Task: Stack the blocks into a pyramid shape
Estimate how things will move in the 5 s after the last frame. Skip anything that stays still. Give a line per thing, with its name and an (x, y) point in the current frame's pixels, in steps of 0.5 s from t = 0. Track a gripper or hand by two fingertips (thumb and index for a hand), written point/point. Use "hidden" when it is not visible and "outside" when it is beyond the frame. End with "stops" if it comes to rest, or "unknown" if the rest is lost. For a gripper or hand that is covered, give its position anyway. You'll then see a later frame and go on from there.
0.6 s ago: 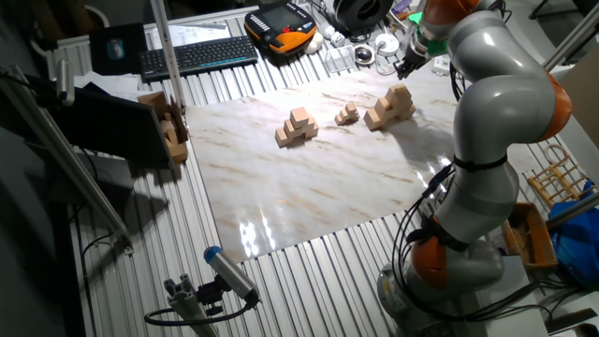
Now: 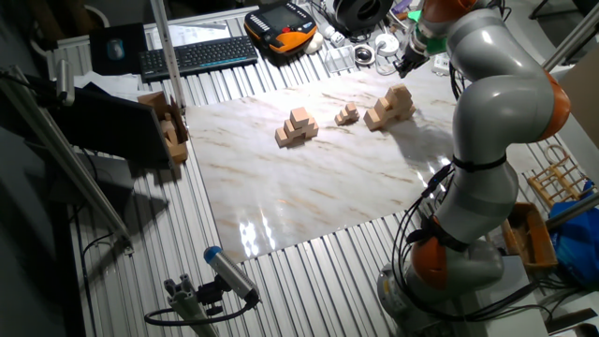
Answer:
gripper: (399, 78)/(399, 78) (393, 83)/(393, 83) (392, 83)/(392, 83) (386, 86)/(386, 86) (379, 90)/(379, 90) (375, 93)/(375, 93) (370, 98)/(370, 98) (370, 99)/(370, 99) (370, 100)/(370, 100) stops

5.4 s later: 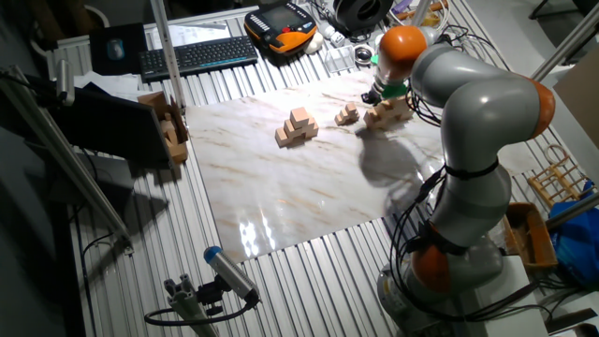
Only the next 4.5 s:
human hand: outside outside outside outside (222, 3)/(228, 8) (196, 4)/(200, 10) (208, 17)/(212, 25) (233, 31)/(238, 41) stops
gripper: (373, 105)/(373, 105) (375, 101)/(375, 101) (380, 94)/(380, 94) (381, 93)/(381, 93) (380, 95)/(380, 95) (378, 99)/(378, 99) stops

